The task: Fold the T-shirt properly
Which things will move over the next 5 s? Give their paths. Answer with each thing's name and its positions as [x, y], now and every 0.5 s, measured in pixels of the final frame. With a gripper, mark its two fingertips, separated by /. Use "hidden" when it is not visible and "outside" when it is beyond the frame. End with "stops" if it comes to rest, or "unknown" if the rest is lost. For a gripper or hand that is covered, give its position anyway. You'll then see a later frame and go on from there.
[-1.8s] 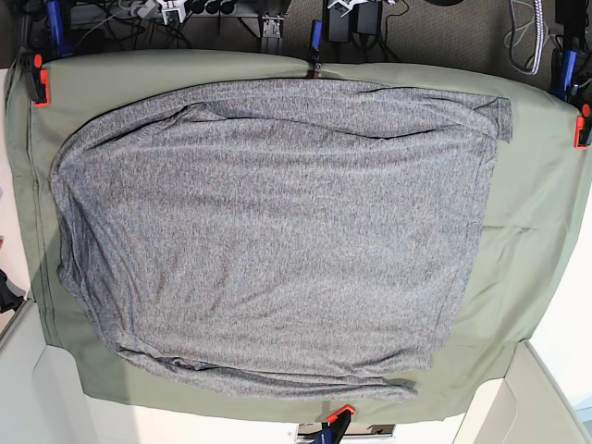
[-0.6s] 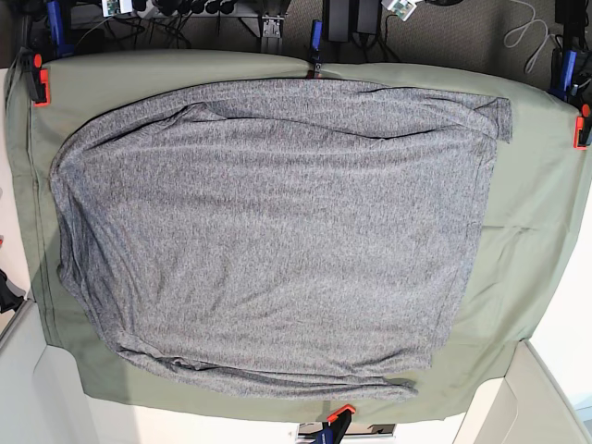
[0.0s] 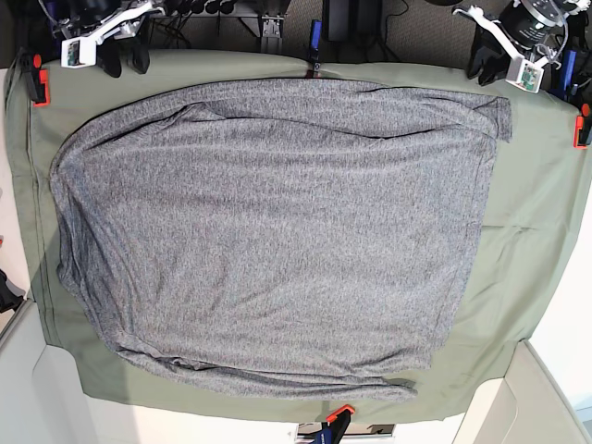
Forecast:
grey long-sleeved T-shirt: [273, 236] [273, 236] [273, 236] [273, 236] [273, 236] [273, 235] [273, 235] [273, 237] [270, 253] [269, 261] [269, 262]
robot's left gripper: [477, 81]/[464, 75] [528, 132]/[499, 120] [527, 128]/[500, 121] [502, 130]/[475, 122] [486, 123]/[484, 122] [490, 123]/[479, 119] [483, 120]/[481, 119] [501, 125]/[498, 124] [502, 177]/[499, 176] [493, 179]/[491, 178] [512, 176]/[495, 169]
robot's right gripper: [133, 66]/[110, 69] [114, 118]/[87, 117] [113, 117]/[87, 114] [113, 127]/[86, 124] [93, 127]/[93, 127] [99, 120]/[79, 109] [88, 120]/[88, 120] [71, 121]/[71, 121] [53, 165]/[53, 165] [72, 174]/[72, 174] [73, 186]/[59, 177]

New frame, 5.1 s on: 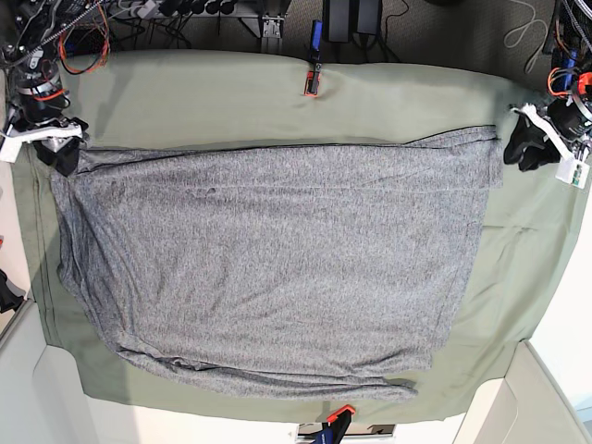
grey long-sleeved T-shirt: [269, 262] [269, 262] [269, 262] [269, 262] [269, 262] [269, 262] [269, 261] [269, 260] [267, 270] [264, 286] [264, 291]
robot's left gripper: [516, 167]/[500, 160] [512, 144]/[489, 137] [517, 152]/[493, 147] [505, 145]/[482, 140] [498, 145]/[475, 139] [482, 142]/[458, 135] [468, 140]/[466, 139] [489, 153]/[487, 152] [494, 202]/[492, 201] [465, 251]/[463, 250] [462, 261]/[451, 255]
robot's right gripper: [62, 177]/[48, 167] [45, 160]/[31, 150] [45, 154]/[26, 140] [53, 166]/[35, 152] [56, 170]/[37, 156] [73, 181]/[53, 168] [77, 176]/[60, 164] [56, 174]/[55, 173] [39, 205]/[38, 204] [57, 233]/[56, 233] [56, 239]/[55, 238]

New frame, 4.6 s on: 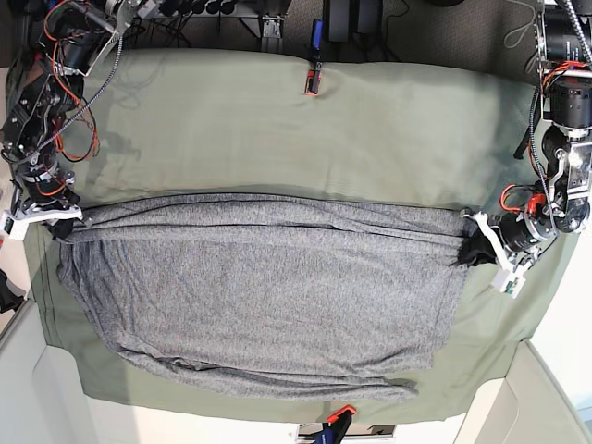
grey long-sleeved T-shirt: [264, 290] [264, 291] [264, 292] [264, 293] [264, 293] [264, 293] [265, 293] [271, 286] [278, 252] [285, 219] [285, 216]
robot's left gripper: [462, 258]/[460, 257] [465, 253]/[449, 244] [486, 250]/[472, 248] [477, 201]/[463, 202] [473, 217]/[461, 223] [447, 235]/[435, 240] [454, 238]/[453, 238] [482, 227]/[481, 227] [508, 189]/[507, 188] [509, 153]/[504, 151] [509, 150]/[496, 146]
robot's right gripper: [59, 236]/[58, 235] [60, 242]/[53, 236] [48, 226]/[34, 214] [56, 208]/[43, 194] [63, 226]/[51, 211] [80, 237]/[67, 222] [78, 235]/[76, 234] [73, 220]/[72, 219] [68, 162]/[66, 161] [68, 128]/[66, 128] [72, 133]/[57, 126]

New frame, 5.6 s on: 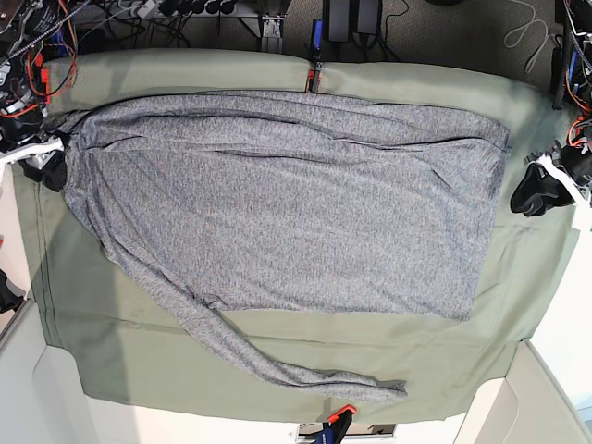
grey long-sleeved T-shirt: [285, 216] [285, 216] [285, 216] [285, 216] [285, 216] [285, 216] [285, 216] [283, 215] [283, 207] [281, 185] [280, 180]
robot's left gripper: [524, 210]/[510, 206] [479, 238]/[464, 229] [468, 289]/[450, 280] [473, 292]/[455, 287] [486, 284]/[466, 284] [456, 292]/[437, 290] [448, 301]/[446, 300] [444, 304]/[442, 303] [462, 274]/[460, 273] [491, 248]/[489, 247] [484, 221]/[482, 220]
robot's right gripper: [53, 186]/[37, 178] [59, 256]/[40, 247] [92, 297]/[67, 285] [121, 260]/[96, 251] [124, 259]/[99, 250] [124, 259]/[99, 250] [112, 256]/[109, 255] [104, 273]/[103, 273] [91, 252]/[90, 252] [72, 215]/[71, 215] [72, 196]/[72, 196]

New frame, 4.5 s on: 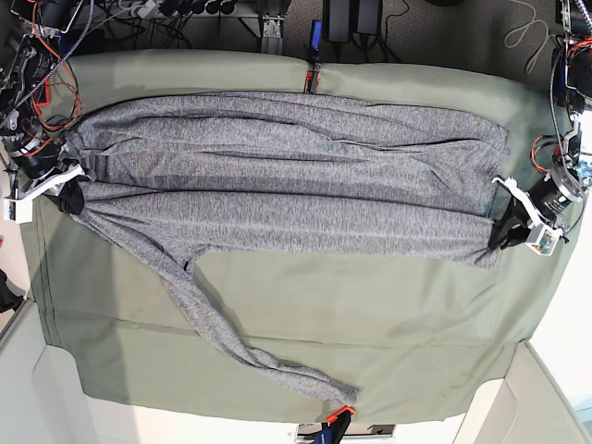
grey long-sleeved T-shirt: [281, 185] [280, 180] [279, 178] [279, 178] [279, 178] [279, 176] [279, 174] stops
robot's left gripper: [491, 248]/[489, 247] [484, 221]/[482, 220] [486, 219]/[471, 208] [467, 247]/[452, 233] [456, 240]/[440, 226] [451, 236]/[436, 222] [451, 236]/[436, 223] [450, 234]/[435, 221] [451, 229]/[435, 216] stops
robot's right gripper: [72, 215]/[71, 215] [72, 196]/[72, 196] [74, 222]/[55, 217] [155, 294]/[130, 296] [182, 271]/[178, 272] [199, 254]/[198, 254] [214, 209]/[192, 219] [221, 282]/[188, 287] [237, 274]/[207, 278] [240, 273]/[239, 273] [287, 260]/[286, 260]

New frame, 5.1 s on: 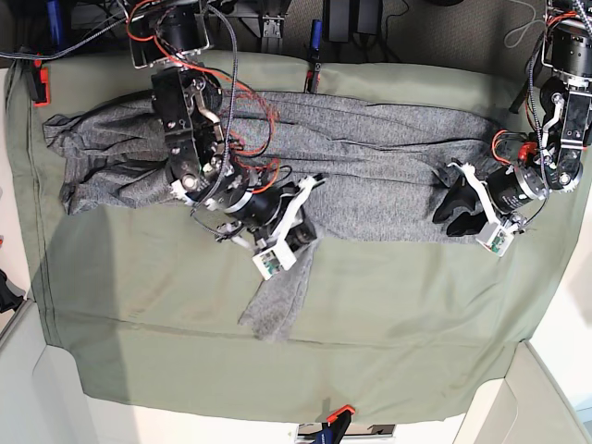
robot's left gripper: [447, 230]/[431, 217] [442, 273]/[421, 258] [322, 272]/[303, 253] [302, 271]/[282, 253] [301, 290]/[299, 288] [421, 255]/[418, 253] [449, 205]/[429, 191] [515, 210]/[492, 209] [520, 168]/[504, 173] [499, 180]/[484, 185] [471, 185]/[455, 188]
robot's right gripper: [304, 244]/[303, 244] [341, 186]/[309, 208] [232, 233]/[197, 240] [180, 230]/[147, 233] [180, 230]/[147, 233] [175, 232]/[142, 235] [175, 232]/[142, 235] [175, 232]/[142, 235] [175, 231]/[142, 234] stops

